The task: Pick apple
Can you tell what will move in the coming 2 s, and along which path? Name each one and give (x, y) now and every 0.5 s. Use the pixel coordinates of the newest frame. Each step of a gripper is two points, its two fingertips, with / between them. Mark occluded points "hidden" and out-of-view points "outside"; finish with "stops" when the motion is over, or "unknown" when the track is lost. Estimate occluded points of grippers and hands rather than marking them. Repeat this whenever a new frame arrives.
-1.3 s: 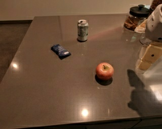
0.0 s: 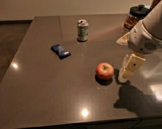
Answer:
robot gripper: (121, 80)/(117, 42) (115, 85)/(111, 49) (109, 89)/(106, 55) (106, 84)/(103, 59) (102, 80)/(100, 63)

